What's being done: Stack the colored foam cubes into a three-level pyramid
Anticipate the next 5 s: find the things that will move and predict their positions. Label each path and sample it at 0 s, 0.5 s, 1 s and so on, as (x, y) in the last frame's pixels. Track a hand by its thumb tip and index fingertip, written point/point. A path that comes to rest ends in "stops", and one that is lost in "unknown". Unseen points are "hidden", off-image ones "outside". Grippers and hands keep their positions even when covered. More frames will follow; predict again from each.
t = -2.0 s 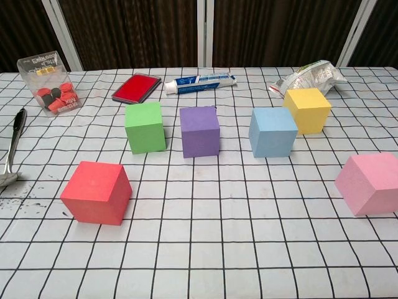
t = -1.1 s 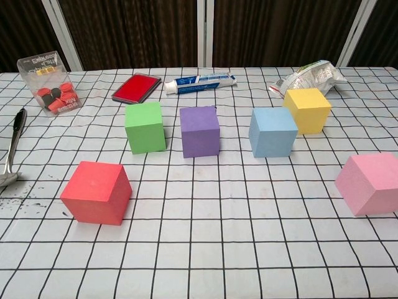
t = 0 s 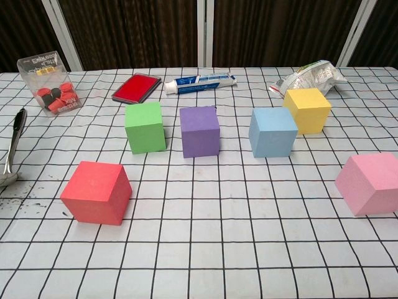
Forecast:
green foam cube: (145, 128) (145, 128) (145, 128) (145, 128) (146, 128) (149, 129) (158, 129) (166, 132) (167, 133) stops
left robot hand: outside (67, 133)/(72, 63) (123, 149)/(124, 88) (142, 143)/(135, 101) (149, 138)/(139, 104) (152, 138)/(146, 104) (160, 138)/(154, 104) (169, 141)/(163, 107) (170, 142)/(164, 108) (172, 143)/(165, 109) (172, 146)/(170, 109)

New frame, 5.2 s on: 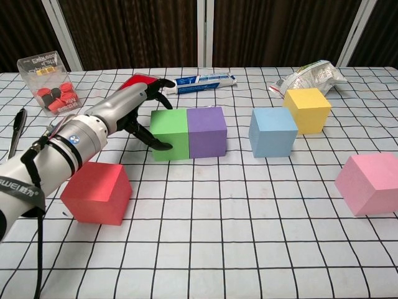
light blue foam cube: (272, 132) (272, 132) (272, 132) (272, 132) (272, 132) (272, 133) (264, 122) (255, 122) (247, 126) (245, 128) (243, 130)
left robot hand: (172, 147)/(172, 109) (170, 140)/(170, 87) (43, 97)/(44, 24) outside outside outside outside outside outside outside outside
right robot hand: outside outside outside (323, 122)/(304, 66) (292, 139)/(274, 95) (282, 143)/(273, 107) (273, 131)/(265, 97) (264, 131)/(255, 98) (256, 135)/(246, 102) (254, 137)/(244, 105) (251, 138)/(242, 106)

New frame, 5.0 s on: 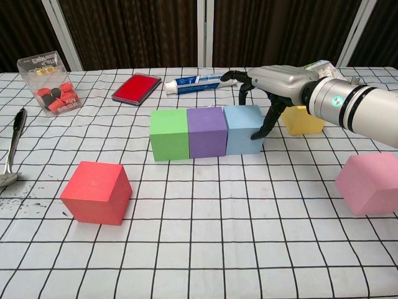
left robot hand: outside outside outside outside outside outside outside outside (0, 168)/(13, 98) (53, 212)/(79, 140) (80, 219)/(102, 158)
right robot hand: (251, 138)/(242, 106) (249, 138)/(240, 107) (248, 138)/(239, 105) (246, 137)/(238, 104) (245, 138)/(236, 106) (244, 140)/(236, 107) (246, 142)/(230, 102) (247, 116)/(230, 65) (310, 76)/(297, 17) (361, 56)/(361, 1) (376, 67)/(372, 9)

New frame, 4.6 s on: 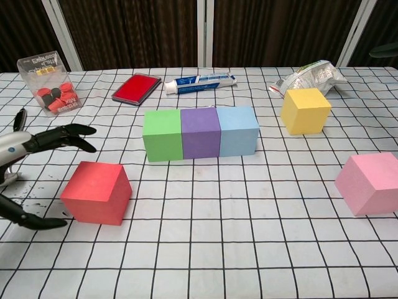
red foam cube: (98, 193) (98, 193) (97, 194) (68, 166) (20, 122) (11, 115) (10, 116) (18, 106) (62, 79) (146, 94) (175, 98)
pink foam cube: (374, 184) (374, 184) (374, 184) (374, 184) (374, 184) (374, 184) (376, 186) (384, 165) (397, 70) hidden hidden
left robot hand: (66, 223)/(95, 151) (83, 218)/(104, 160) (92, 215)/(105, 165) (67, 184)/(71, 134) (18, 138)/(15, 87) (10, 130)/(4, 80) (10, 131)/(3, 81) (16, 121)/(6, 72) (64, 92)/(57, 45) (149, 106)/(144, 64) (178, 110)/(173, 69)
right robot hand: (370, 54)/(373, 0) (378, 70)/(371, 11) outside outside outside (397, 196)/(369, 145) (389, 203)/(366, 153) (391, 184)/(376, 133) outside outside outside

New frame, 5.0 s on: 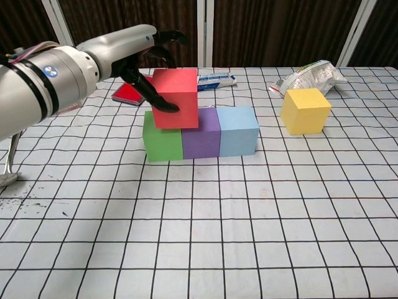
red foam cube: (175, 98) (179, 97) (181, 98) (179, 102) stops
left robot hand: (178, 110)/(173, 69) (183, 108)/(175, 69) (186, 108)/(175, 70) (184, 112)/(175, 75) stops

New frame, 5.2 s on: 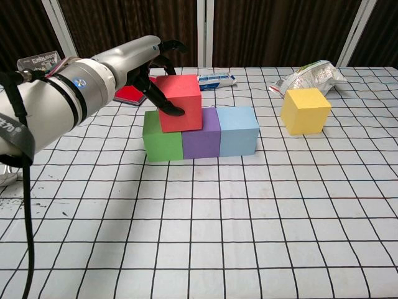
pink foam cube: hidden hidden hidden hidden (392, 57) (323, 70) (282, 80) (248, 90) (231, 97) (228, 100) (223, 102)
left robot hand: (184, 113)/(174, 76) (184, 114)/(174, 77) (184, 116)/(175, 79) (168, 113)/(166, 71) (92, 96)/(91, 39) outside outside outside outside outside outside
right robot hand: outside outside outside outside outside (333, 81)/(311, 35) (287, 93)/(271, 45) (251, 102)/(239, 57) (232, 109)/(221, 69) (226, 113)/(217, 74) (222, 113)/(215, 75)

